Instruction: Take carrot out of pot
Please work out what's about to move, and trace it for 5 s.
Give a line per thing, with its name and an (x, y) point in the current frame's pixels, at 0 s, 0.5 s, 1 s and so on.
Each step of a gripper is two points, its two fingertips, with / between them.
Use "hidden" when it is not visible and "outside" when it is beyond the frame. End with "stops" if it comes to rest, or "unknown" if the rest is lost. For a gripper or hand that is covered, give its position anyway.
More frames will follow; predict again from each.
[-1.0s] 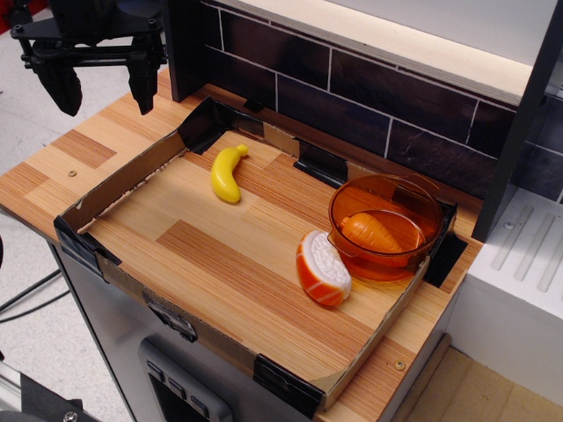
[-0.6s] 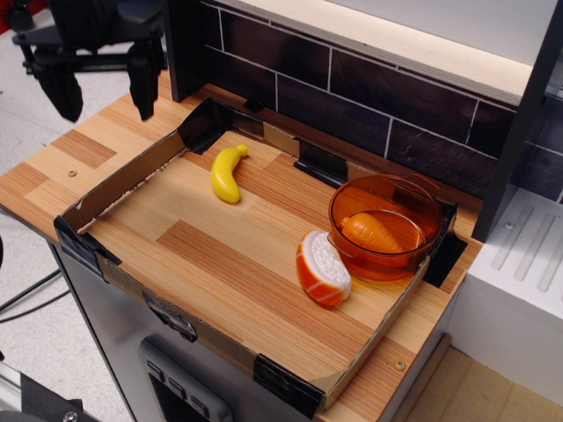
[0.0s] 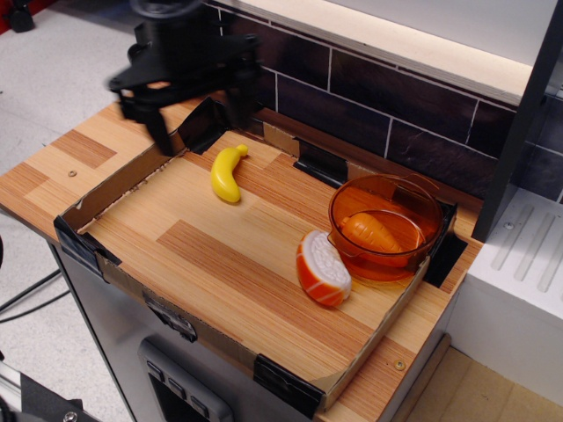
orange toy carrot: (373, 236) (373, 236) (373, 236) (372, 235) (370, 232) (370, 227) (369, 222) (379, 193) (366, 184) (307, 239) (272, 302)
black robot gripper: (167, 155)/(242, 128) (279, 172)/(331, 128) (363, 215)/(397, 167) (367, 236)/(395, 191) (369, 257)/(395, 214) (371, 257)/(392, 220) (373, 252)/(388, 225) (386, 223)/(400, 196) (373, 213)/(390, 186) (310, 273)/(338, 239) (268, 338)/(304, 301)

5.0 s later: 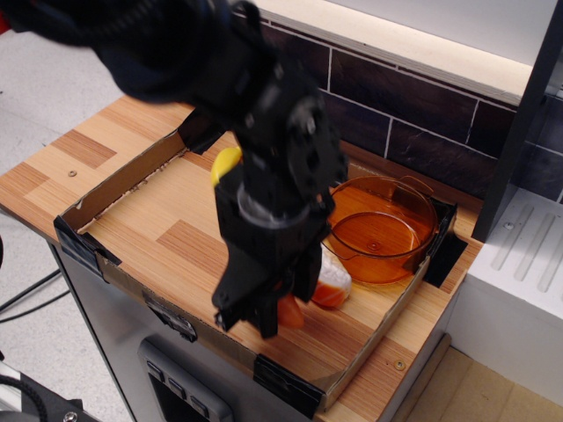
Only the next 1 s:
orange toy carrot: (272, 302) (275, 318) (280, 317)
black robot gripper: (268, 338)/(304, 301) (264, 354)/(303, 315) (251, 350)/(308, 295)

